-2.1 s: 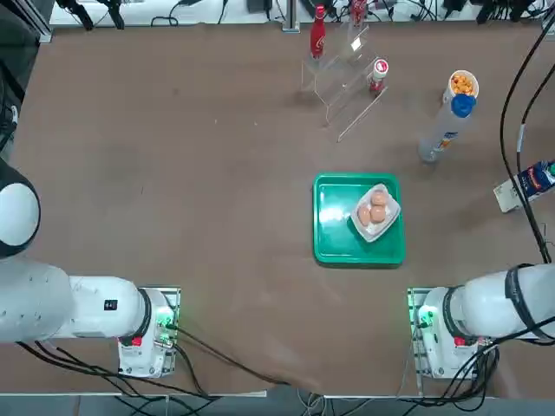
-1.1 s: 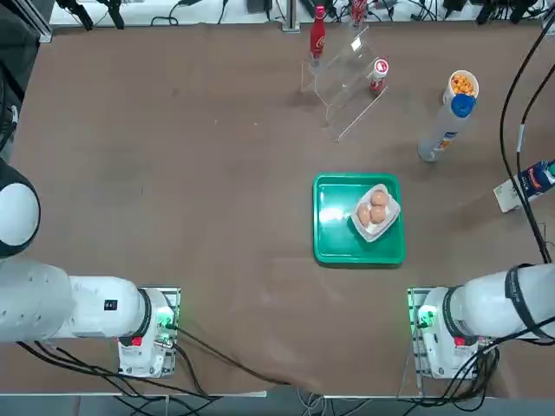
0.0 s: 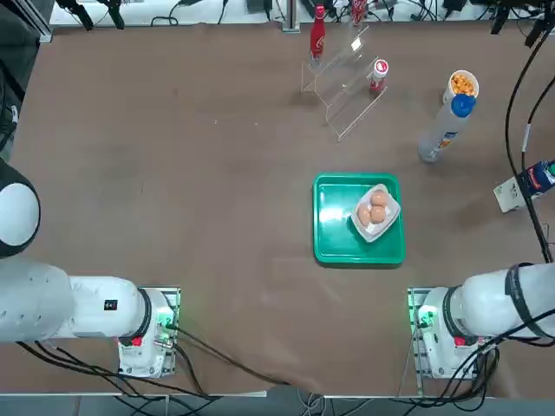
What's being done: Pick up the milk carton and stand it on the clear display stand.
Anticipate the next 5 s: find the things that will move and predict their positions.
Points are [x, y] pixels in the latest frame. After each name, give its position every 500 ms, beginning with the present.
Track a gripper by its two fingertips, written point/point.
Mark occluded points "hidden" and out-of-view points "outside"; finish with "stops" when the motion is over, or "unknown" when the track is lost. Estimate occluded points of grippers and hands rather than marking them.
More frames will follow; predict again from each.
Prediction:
right gripper: [494, 33]/[528, 45] [510, 34]/[543, 50] [525, 42]/[553, 61] [539, 69]/[553, 92] [548, 99]/[553, 126] [550, 127]/[553, 157] [552, 147]/[553, 178] [550, 151]/[553, 183] [548, 156]/[553, 188] stops

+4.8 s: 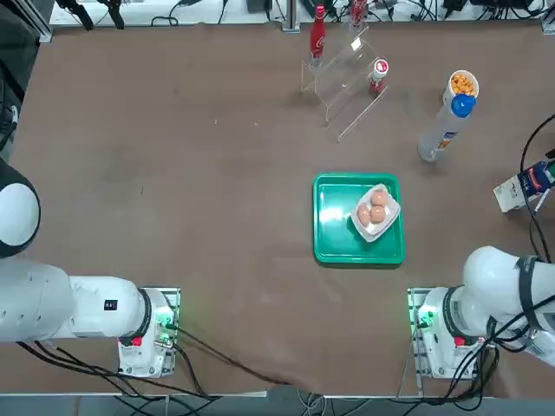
blue and white milk carton: [526, 185] [526, 185] [526, 185] [526, 185] [526, 185] [526, 186] [528, 186] [539, 172] [548, 147] [544, 103] [520, 61]
right gripper: [546, 155]/[553, 187] [545, 158]/[553, 190] [542, 159]/[553, 191] [540, 160]/[553, 192] [539, 161]/[553, 192] [542, 164]/[553, 187] [545, 163]/[553, 185] [551, 147]/[553, 169] [553, 120]/[553, 142] [553, 76]/[553, 96] [537, 36]/[546, 52]

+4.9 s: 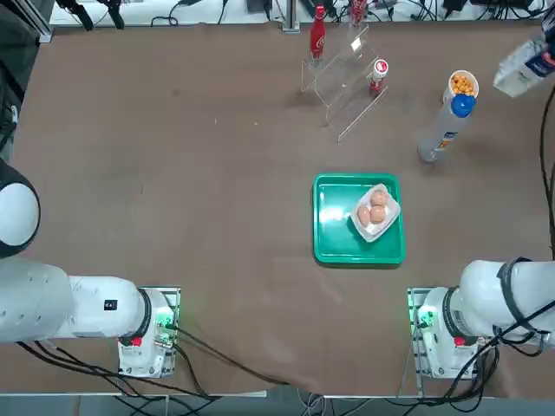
blue and white milk carton: [529, 64] [494, 52] [460, 40] [434, 41] [412, 47] [399, 48] [389, 47] [381, 49] [374, 55] [368, 58] [364, 56]
right gripper: [546, 38]/[553, 55] [507, 29]/[520, 42] [468, 20]/[484, 29] [441, 23]/[457, 25] [417, 29]/[433, 25] [402, 32]/[418, 23] [388, 33]/[404, 23] [380, 35]/[395, 24] [372, 41]/[387, 30] [366, 45]/[380, 35] [363, 44]/[377, 34]

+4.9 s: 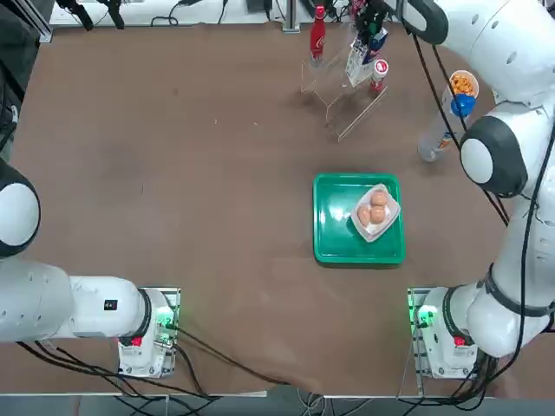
right gripper: [364, 43]/[378, 33] [360, 47]/[373, 36] [356, 48]/[369, 37] [355, 45]/[369, 35] [351, 43]/[368, 31] [349, 43]/[370, 25] [348, 39]/[372, 18] [348, 32]/[372, 11] [347, 22]/[372, 3] outside outside

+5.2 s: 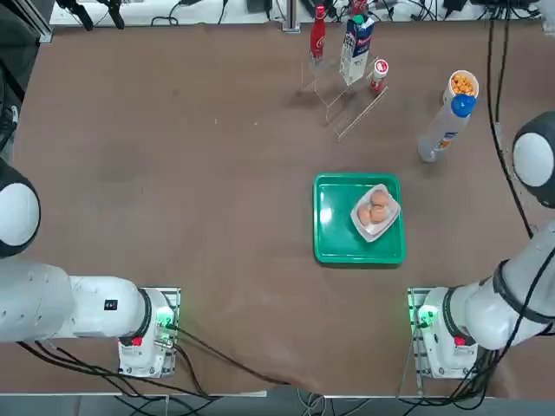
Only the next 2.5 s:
right gripper: outside outside [471, 10]/[504, 5] [482, 13]/[516, 10] [489, 9]/[523, 9] [491, 6]/[525, 7]

